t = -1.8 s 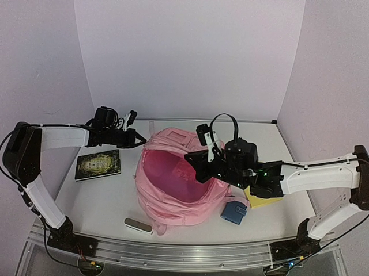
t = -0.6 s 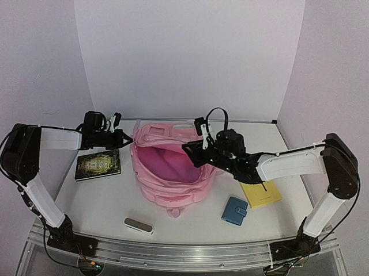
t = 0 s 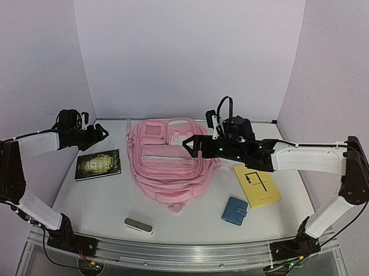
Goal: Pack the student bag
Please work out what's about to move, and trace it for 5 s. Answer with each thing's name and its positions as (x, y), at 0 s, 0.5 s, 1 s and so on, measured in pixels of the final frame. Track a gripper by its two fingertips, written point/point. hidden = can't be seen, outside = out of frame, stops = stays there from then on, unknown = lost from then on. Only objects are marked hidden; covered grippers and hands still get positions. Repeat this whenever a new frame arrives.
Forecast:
pink backpack: (170, 160) (170, 160) (170, 160) (170, 160) (170, 160) (171, 159) (171, 158) (171, 157) (172, 157) (175, 157) (179, 156)
dark green book: (98, 165) (98, 165) (98, 165) (99, 167) (107, 177) (115, 180) (116, 181) (116, 181) (116, 177) (120, 175) (124, 174)
left gripper: (108, 134)/(105, 133) (105, 139)/(97, 141) (101, 145)/(89, 150) (100, 151)/(85, 159) (103, 163)/(89, 174) (109, 168)/(96, 180) (109, 171)/(97, 183) (111, 172)/(99, 183) (107, 164)/(100, 174) (109, 160)/(103, 170) (110, 159)/(106, 168)
right gripper: (182, 143)/(184, 145) (168, 153)/(170, 156) (154, 164)/(155, 167) (144, 172)/(145, 175) (138, 176)/(140, 179) (135, 187)/(138, 192) (127, 193)/(131, 199) (120, 195)/(124, 201) (120, 194)/(124, 201) (122, 193)/(126, 200) (124, 193)/(128, 200)

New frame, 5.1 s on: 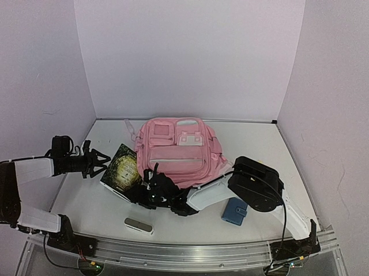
dark green book: (125, 174) (123, 170) (125, 172) (147, 175) (170, 178) (183, 182) (188, 186) (200, 173) (228, 145) (256, 133) (256, 135)
left gripper: (111, 159)/(107, 168) (119, 172)/(107, 186) (117, 178)/(110, 185) (133, 180)/(128, 186) (151, 183)/(147, 186) (160, 186)/(158, 188) (163, 189)/(161, 192) (167, 181)/(164, 184) (173, 172)/(170, 176) (183, 178)/(176, 183) (186, 172)/(175, 181)
right gripper: (125, 193)/(129, 200) (124, 191)/(128, 197) (128, 190)/(132, 198) (154, 172)/(157, 178) (182, 153)/(184, 157) (197, 153)/(198, 156) (201, 166)/(202, 169) (211, 156)/(212, 159) (236, 134)/(238, 137) (264, 126)/(265, 129) (264, 128)/(265, 131)

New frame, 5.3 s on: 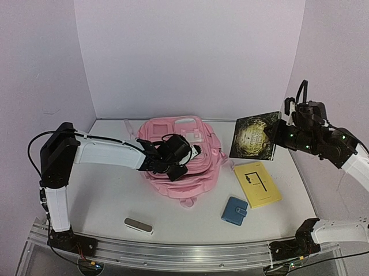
pink backpack: (180, 157) (178, 155) (180, 158) (182, 160) (183, 161) (185, 163) (187, 166) (180, 165) (169, 162) (158, 159) (147, 153)
dark green book: (255, 137) (241, 156) (227, 155) (214, 154) (201, 154) (194, 157) (189, 160) (179, 158) (167, 155) (156, 152) (145, 148)
left gripper: (186, 172)/(175, 180) (184, 147)/(177, 153) (185, 143)/(180, 147) (186, 143)/(182, 147) (188, 144)/(184, 148) (181, 138)/(177, 143) (173, 132)/(169, 136) (163, 130)/(159, 135) (150, 130)/(147, 135) (138, 130)/(135, 135) (143, 139)/(142, 141)
right gripper: (264, 129)/(265, 133) (253, 147)/(254, 150) (240, 149)/(242, 152) (222, 152)/(224, 155) (201, 159)/(202, 162) (196, 156)/(197, 162) (193, 151)/(194, 160) (197, 146)/(198, 156) (203, 141)/(206, 152) (209, 136)/(213, 148) (238, 147)/(237, 156)

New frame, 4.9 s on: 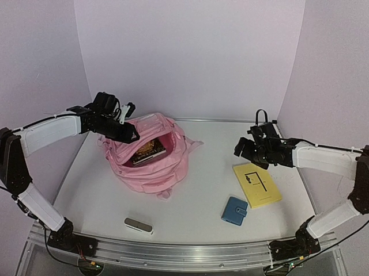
yellow book: (257, 184) (257, 184) (256, 184) (246, 178) (236, 173) (234, 172) (231, 171) (223, 169) (209, 165) (195, 163) (186, 164)
left gripper: (140, 137)/(138, 139) (168, 149)/(166, 152) (194, 161)/(194, 164) (205, 166)/(200, 170) (215, 171)/(206, 176) (216, 174)/(208, 178) (217, 176)/(209, 180) (211, 176)/(205, 180) (202, 170)/(196, 173) (191, 163)/(185, 168) (179, 162)/(172, 168)
right gripper: (236, 145)/(234, 154) (248, 160)/(254, 170) (258, 175)/(273, 185) (249, 174)/(261, 184) (240, 174)/(250, 183) (238, 172)/(248, 182) (236, 169)/(247, 180) (229, 167)/(240, 177) (214, 166)/(225, 175) (199, 167)/(210, 176) (189, 170)/(199, 179)

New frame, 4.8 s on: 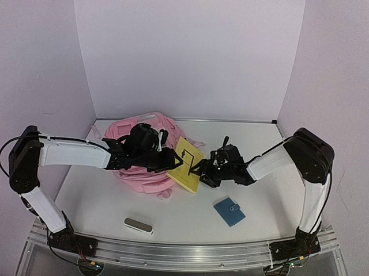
yellow book: (187, 164) (184, 164) (186, 164) (189, 168) (192, 169) (195, 167) (202, 173) (210, 161) (228, 152) (231, 152) (225, 159)
left gripper: (183, 162)/(176, 167) (174, 163)/(168, 169) (175, 171)/(170, 176) (176, 173)/(172, 177) (175, 172)/(172, 175) (166, 166)/(164, 168) (166, 168)/(164, 170) (165, 159)/(162, 162) (152, 164)/(145, 169) (148, 160)/(141, 166) (143, 146)/(138, 151)
right gripper: (190, 170)/(199, 179) (188, 171)/(198, 179) (188, 171)/(198, 179) (193, 168)/(204, 178) (200, 162)/(211, 172) (214, 151)/(220, 155) (214, 161)/(216, 164) (221, 154)/(222, 156) (236, 147)/(238, 149) (240, 147)/(242, 149) (234, 153)/(237, 156)

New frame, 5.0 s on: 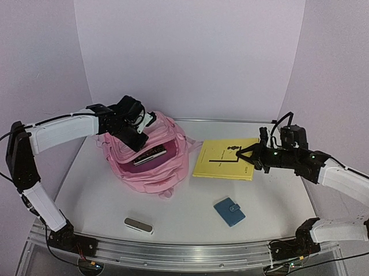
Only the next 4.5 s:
pink backpack: (146, 152) (153, 159) (161, 167) (161, 167) (160, 166) stops
dark green book: (146, 148) (154, 156) (158, 164) stops
yellow book: (227, 159) (204, 166) (193, 162) (176, 160) (168, 157) (162, 156) (164, 163) (164, 163) (161, 162) (159, 161)
left gripper: (142, 147)/(137, 151) (155, 140)/(153, 143) (159, 145)/(157, 147) stops
right gripper: (236, 153)/(238, 156) (213, 160)/(216, 163) (202, 158)/(205, 161) (180, 156)/(182, 159) (174, 152)/(177, 156) (170, 150)/(173, 155) (175, 157)/(178, 165) (176, 161)/(178, 166) (172, 160)/(173, 165) (168, 160)/(169, 165)

